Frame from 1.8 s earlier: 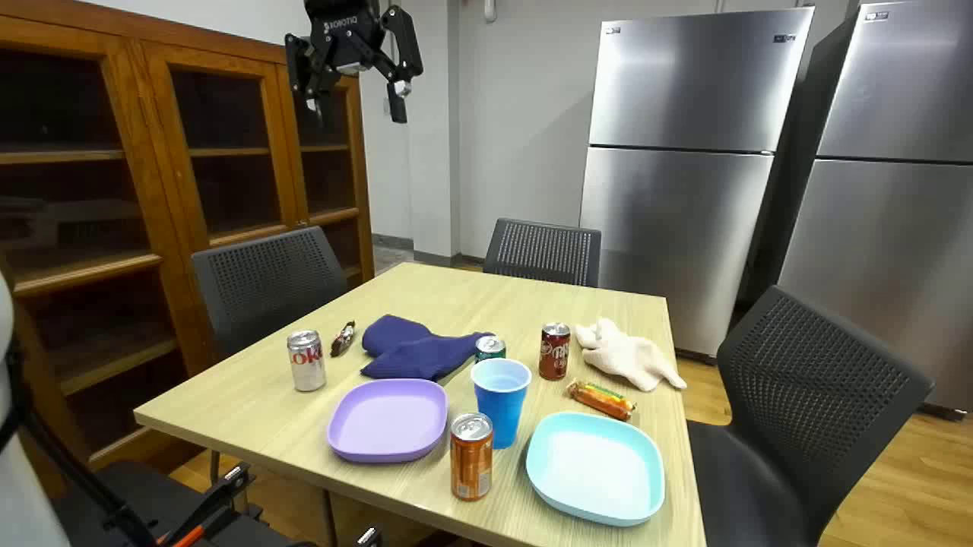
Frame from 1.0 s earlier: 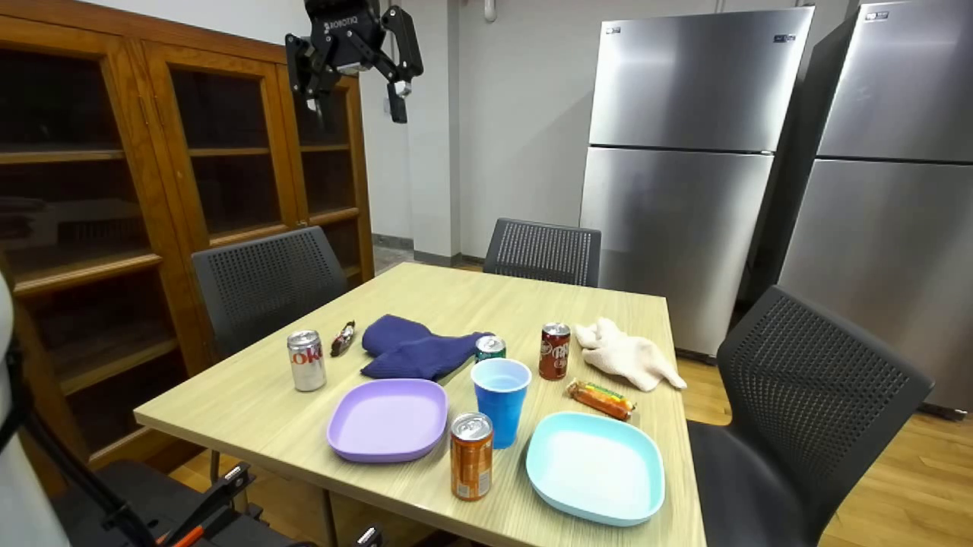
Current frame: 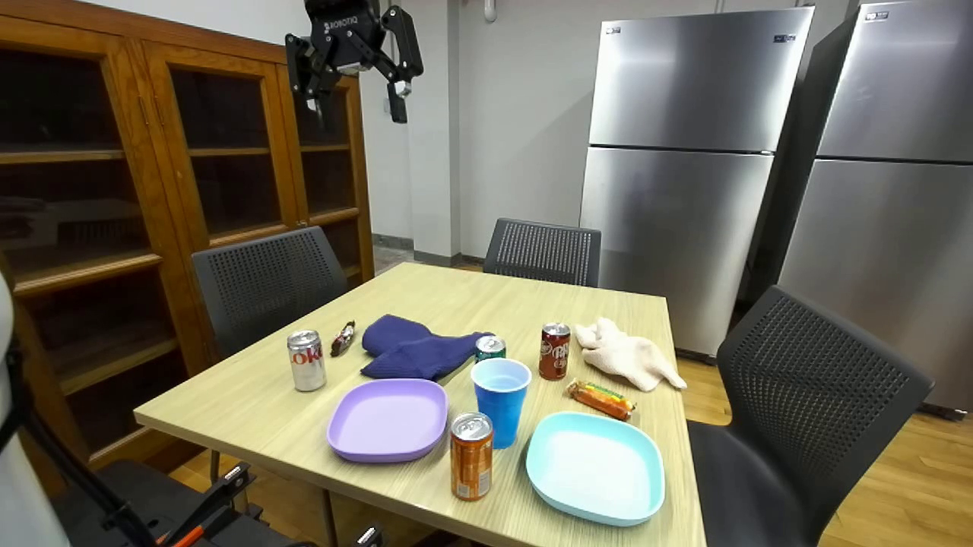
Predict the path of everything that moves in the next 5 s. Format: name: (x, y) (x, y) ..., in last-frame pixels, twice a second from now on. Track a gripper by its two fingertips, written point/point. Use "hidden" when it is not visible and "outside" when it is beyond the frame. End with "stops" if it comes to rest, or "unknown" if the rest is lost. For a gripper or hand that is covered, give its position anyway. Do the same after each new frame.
gripper: (402, 123)/(335, 134) (402, 123)/(335, 134) (402, 123)/(335, 134) (402, 123)/(335, 134) (402, 123)/(335, 134) (403, 123)/(335, 134) (404, 141)/(338, 149) (391, 180)/(330, 184) (364, 200)/(305, 203) (354, 204)/(296, 208) (355, 206)/(296, 209)

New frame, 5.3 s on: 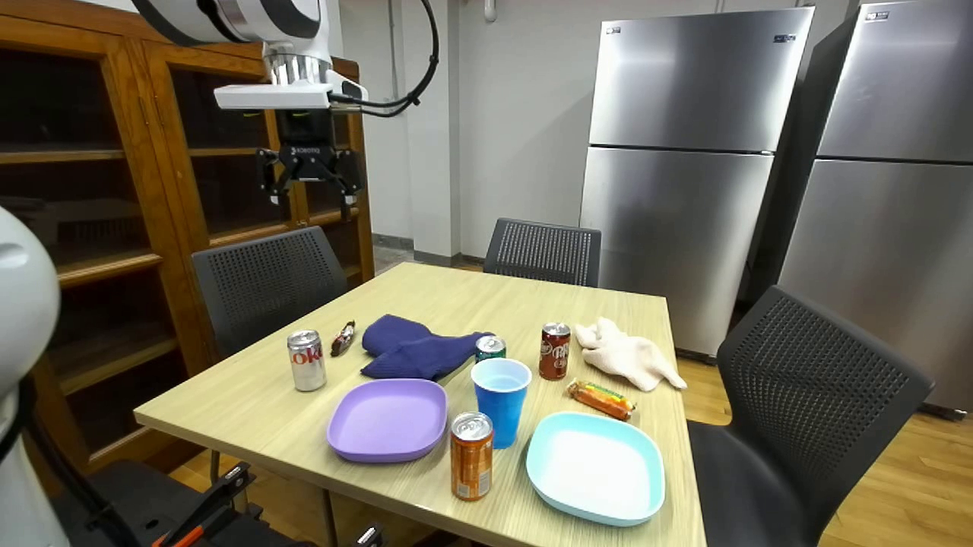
gripper: (347, 220)/(291, 221) (342, 253)/(293, 250) (334, 273)/(288, 270) (331, 286)/(287, 284) (329, 303)/(287, 300) (327, 312)/(285, 310) (326, 312)/(285, 310) (326, 317)/(284, 314) (324, 331)/(284, 326) (324, 342)/(284, 337) (324, 349)/(283, 344)

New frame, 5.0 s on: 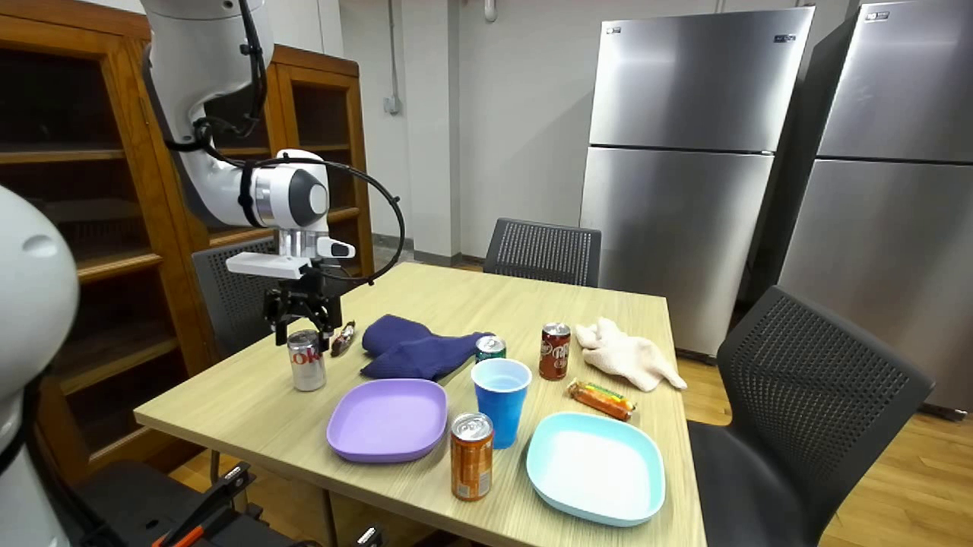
silver Diet Coke can: (307, 362) (307, 362) (307, 362) (310, 339) (330, 310) (364, 298) (393, 296) (423, 293) (457, 300) (489, 316) (515, 334)
gripper: (324, 349)/(283, 344) (318, 355)/(286, 351) (316, 356)/(288, 352) (319, 334)/(290, 331) (344, 301)/(313, 299) (375, 289)/(344, 287) (389, 276)/(357, 274) (425, 282)/(394, 278) (469, 297)/(439, 291) (499, 313)/(468, 304) (528, 332)/(497, 320)

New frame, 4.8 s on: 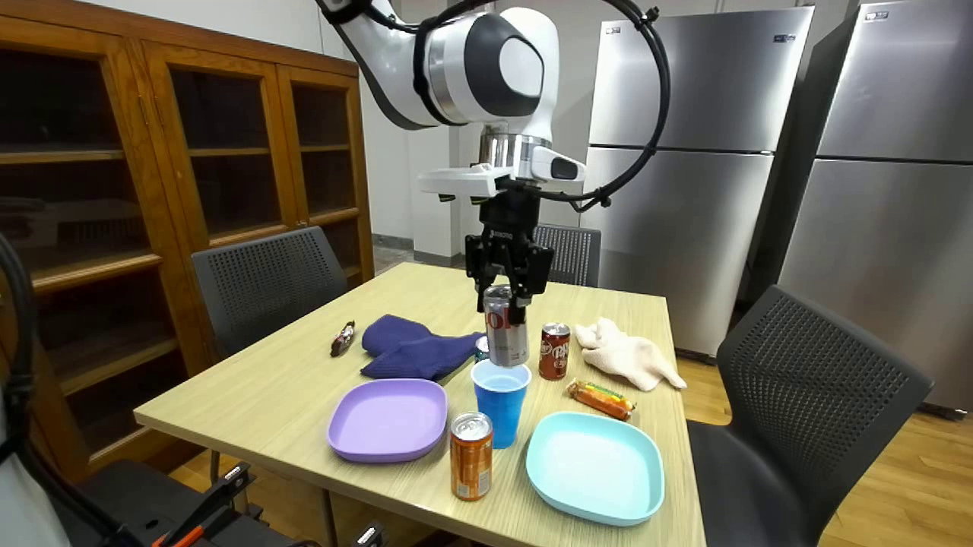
silver Diet Coke can: (506, 327) (528, 345) (550, 364) (569, 382) (580, 399) (584, 415) (588, 427) (612, 440) (631, 453) (628, 456) (626, 459)
gripper: (516, 324)/(485, 313) (546, 345)/(515, 332) (564, 366)/(534, 350) (581, 387)/(552, 368) (593, 408)/(566, 386) (587, 424)/(563, 400) (596, 435)/(571, 410) (619, 447)/(592, 420) (638, 461)/(610, 432) stops

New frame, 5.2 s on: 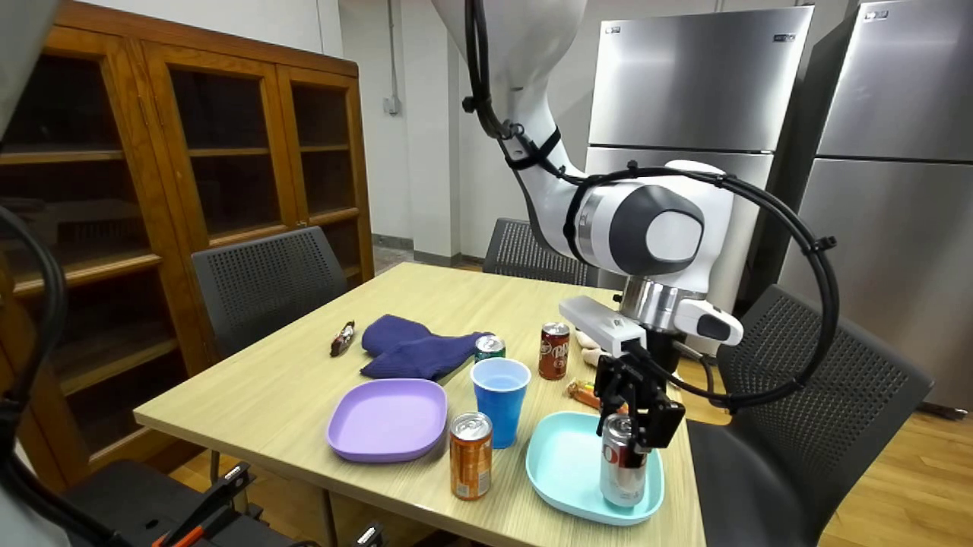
gripper: (632, 469)/(605, 441) (631, 470)/(603, 441) (647, 454)/(606, 415) (653, 406)/(604, 375) (618, 374)/(567, 350) (610, 372)/(559, 349) (610, 373)/(559, 349) (598, 378)/(543, 355) (550, 394)/(492, 368) (520, 400)/(461, 377) (508, 409)/(450, 388)

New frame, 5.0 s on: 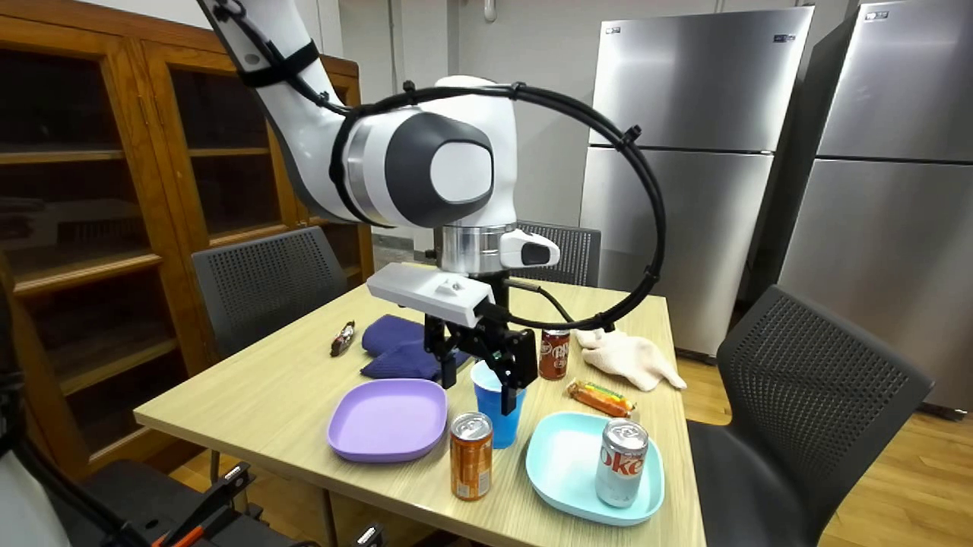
orange soda can: (471, 457) (471, 457) (471, 457) (471, 457) (472, 457) (473, 457) (476, 456) (484, 443) (506, 429) (531, 420) (549, 415)
gripper: (508, 409)/(450, 388) (504, 428)/(448, 406) (506, 435)/(450, 414) (505, 439)/(450, 420) (505, 442)/(450, 423) (497, 445)/(456, 430) (494, 444)/(458, 430) (504, 433)/(467, 419) (529, 416)/(488, 405) (563, 404)/(520, 393) (576, 405)/(533, 394)

